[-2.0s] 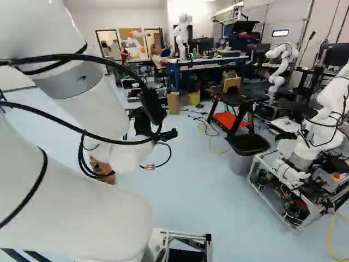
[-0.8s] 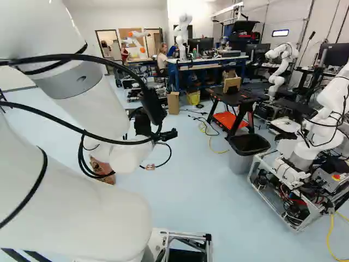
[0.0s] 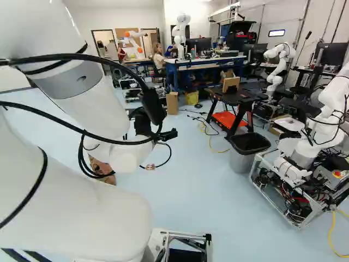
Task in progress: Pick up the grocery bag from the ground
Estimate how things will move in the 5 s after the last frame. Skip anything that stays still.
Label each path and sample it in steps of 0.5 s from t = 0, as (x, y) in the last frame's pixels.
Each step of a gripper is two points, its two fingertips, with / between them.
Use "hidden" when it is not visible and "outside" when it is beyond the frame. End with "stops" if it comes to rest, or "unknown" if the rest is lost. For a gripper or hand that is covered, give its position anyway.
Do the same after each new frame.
brown paper grocery bag: (103, 169) (124, 170) (147, 166) (157, 169) (164, 175) (168, 185) (170, 189) stops
black two-finger gripper: (122, 132)/(177, 133) (122, 132)/(177, 133) (122, 132)/(177, 133) (122, 132)/(177, 133) (122, 132)/(177, 133) (122, 132)/(177, 133) (126, 127)/(174, 128) (131, 127)/(173, 129) (136, 132)/(172, 133) (141, 141)/(170, 140) (144, 150)/(168, 148)

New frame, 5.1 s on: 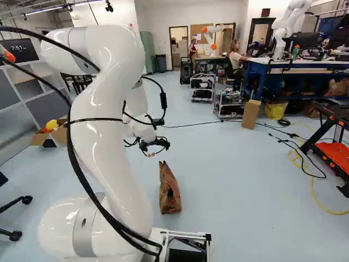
black two-finger gripper: (144, 151)/(168, 149) (146, 157)/(168, 154) (148, 161)/(169, 159) (149, 164)/(169, 162) (150, 168)/(170, 166) (151, 171)/(171, 169) (152, 174)/(171, 172) (153, 177)/(172, 175) (154, 180)/(171, 178) (158, 182)/(168, 180) (162, 183)/(165, 182)

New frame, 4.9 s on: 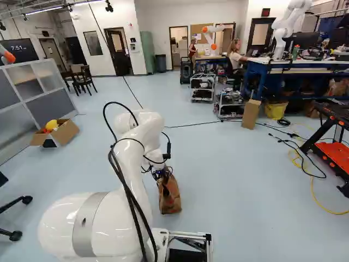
brown paper grocery bag: (168, 190) (165, 189) (163, 187) (163, 185) (163, 182) (162, 178) (161, 177) (160, 175) (159, 175) (156, 177) (154, 180)
black two-finger gripper: (162, 183)/(165, 182) (161, 181)/(164, 181) (160, 179)/(163, 178) (160, 176)/(163, 176) (159, 173)/(162, 172) (158, 170)/(161, 169) (157, 168)/(160, 168) (156, 167)/(159, 166) (155, 166)/(158, 165) (152, 168)/(155, 167) (149, 171)/(153, 171)

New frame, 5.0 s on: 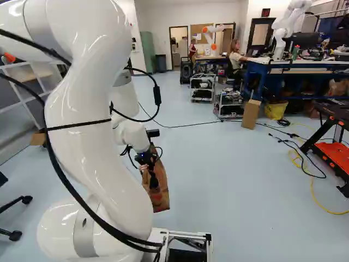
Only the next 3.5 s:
brown paper grocery bag: (154, 180) (152, 181) (153, 178) (155, 169) (159, 158) (163, 148) (166, 141) (166, 137)
black two-finger gripper: (149, 171)/(153, 171) (147, 172)/(151, 172) (148, 170)/(152, 169) (152, 163)/(155, 162) (156, 153)/(159, 152) (160, 143)/(164, 143) (161, 136)/(164, 136) (160, 134)/(164, 134)

